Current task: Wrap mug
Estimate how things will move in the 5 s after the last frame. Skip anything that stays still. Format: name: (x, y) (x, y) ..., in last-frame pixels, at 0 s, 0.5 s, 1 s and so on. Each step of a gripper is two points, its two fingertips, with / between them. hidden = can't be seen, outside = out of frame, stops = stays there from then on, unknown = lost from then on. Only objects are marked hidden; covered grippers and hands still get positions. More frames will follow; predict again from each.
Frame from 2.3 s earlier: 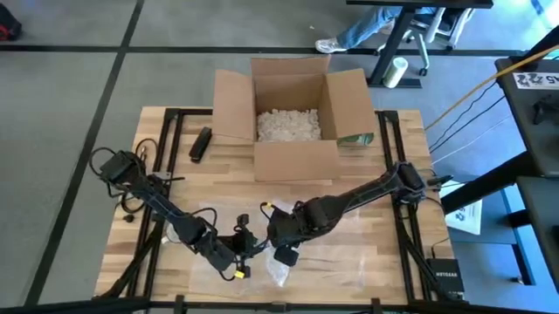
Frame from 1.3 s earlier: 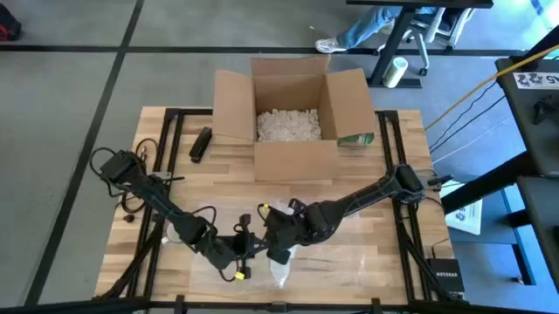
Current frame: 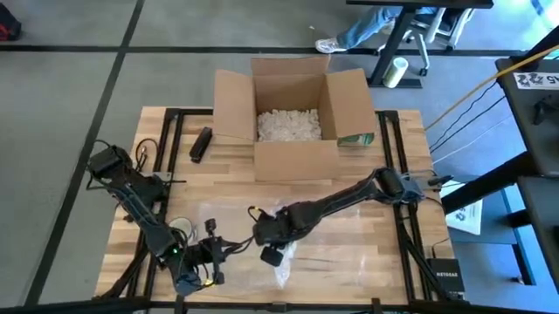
left gripper: (245, 248)/(243, 243) (254, 249)/(253, 244) (255, 244)/(253, 240) (253, 241)/(251, 238) (251, 240)/(250, 237) (251, 238)/(250, 236) (252, 239)/(251, 236) (251, 240)/(250, 237) (244, 237)/(243, 234) (240, 235)/(239, 232) (237, 233)/(236, 231)

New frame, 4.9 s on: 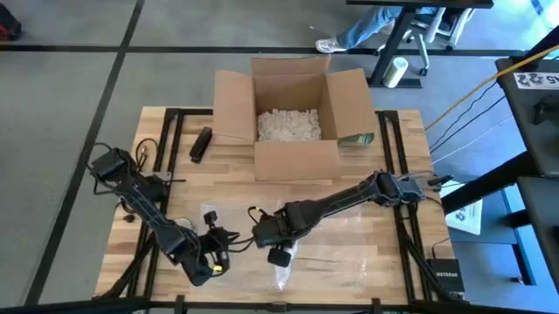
left gripper: (240, 235)/(239, 233) (225, 225)/(224, 222) (217, 222)/(216, 221) (215, 214)/(214, 212) (213, 205)/(212, 203) (214, 198)/(213, 196) (206, 203)/(206, 201) (207, 208)/(207, 206) (212, 210)/(212, 208) (216, 211)/(217, 210) (232, 208)/(233, 205)
right gripper: (272, 237)/(274, 241) (280, 233)/(281, 236) (312, 252)/(313, 255) (322, 241)/(323, 244) (333, 231)/(334, 233) (339, 225)/(340, 228) (338, 227)/(339, 230) stops

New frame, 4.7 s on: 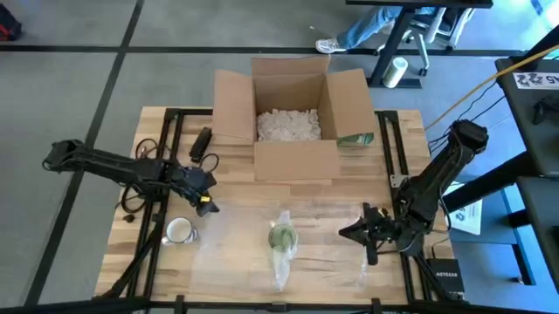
bubble wrap sheet: (245, 248) (252, 249) (263, 255) (269, 261) (270, 261) (270, 259) (267, 257) (265, 256) (261, 249) stops
open cardboard box: (293, 120) (293, 120) (296, 120) (302, 122) (306, 126) stops
left gripper: (218, 212)/(219, 210) (248, 212)/(249, 209) (284, 222)/(285, 219) (306, 228)/(307, 226) (311, 232)/(312, 229) (313, 234)/(314, 231) (316, 235)/(320, 227) (302, 235)/(307, 226) (267, 221)/(268, 212) (253, 219)/(252, 212) (248, 214)/(248, 207)
right gripper: (338, 231)/(339, 234) (338, 231)/(339, 233) (338, 230)/(339, 233) (338, 229)/(339, 231) (337, 227)/(338, 229) (338, 228)/(339, 230) (338, 228)/(339, 230) (314, 230)/(314, 233) (285, 231)/(286, 234) (274, 231)/(275, 235) (276, 236)/(277, 240)

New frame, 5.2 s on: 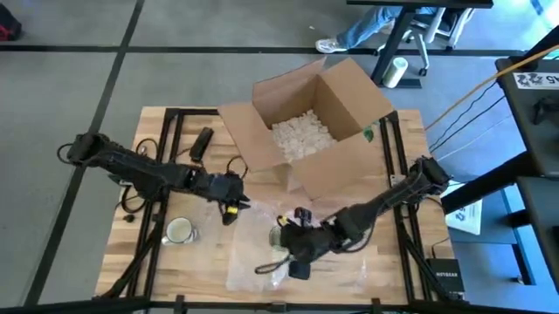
open cardboard box: (307, 126) (314, 126) (322, 126) (326, 126) stops
green packet: (360, 131) (366, 128) (373, 125) stops
left gripper: (251, 208)/(250, 201) (255, 205)/(257, 200) (260, 202)/(264, 199) (254, 205)/(259, 201) (260, 207)/(265, 204) (257, 205)/(261, 202) (260, 208)/(264, 206) (259, 213)/(263, 211) (253, 219)/(257, 218) (244, 225)/(247, 224) (252, 222)/(254, 221)
right gripper: (279, 238)/(279, 242) (317, 244)/(318, 247) (356, 250)/(357, 253) stops

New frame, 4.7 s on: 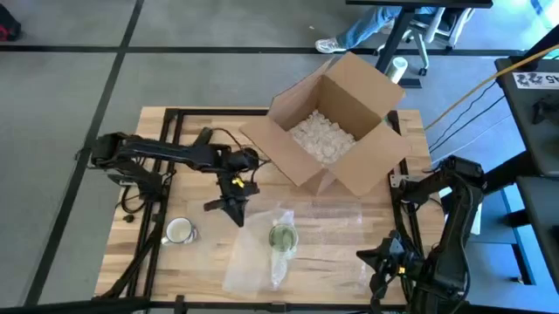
left gripper: (240, 227)/(243, 226) (259, 219)/(262, 217) (247, 222)/(251, 221) (245, 242)/(248, 240) (244, 263)/(245, 259) (237, 278)/(240, 274) (234, 287)/(238, 284) (233, 291)/(237, 287) (234, 292)/(238, 287) (234, 290)/(238, 286) (232, 284)/(236, 280)
right gripper: (355, 252)/(356, 255) (355, 252)/(355, 255) (350, 249)/(351, 251) (350, 253)/(351, 255) (350, 256)/(351, 259) (350, 258)/(351, 261) (349, 260)/(350, 263) (347, 261)/(348, 264) (346, 262)/(347, 264) stops

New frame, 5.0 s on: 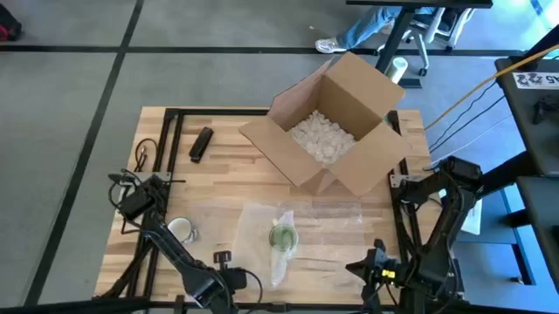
open cardboard box: (328, 126) (328, 126) (328, 126) (328, 126) (328, 126) (328, 126) (329, 126) (334, 128) (340, 130) (342, 131) (344, 133)
left gripper: (232, 284)/(236, 280) (244, 283)/(247, 279) (247, 266)/(250, 261) (251, 248)/(253, 244) (253, 228)/(255, 224) (249, 199)/(251, 197) (251, 185)/(253, 183) (255, 187)/(257, 185) (256, 195)/(260, 193) (258, 199)/(261, 197) (260, 202)/(263, 200)
right gripper: (345, 265)/(346, 268) (344, 266)/(345, 269) (334, 268)/(335, 270) (325, 269)/(326, 272) (323, 266)/(323, 268) (350, 241)/(351, 244) (356, 232)/(357, 234) stops

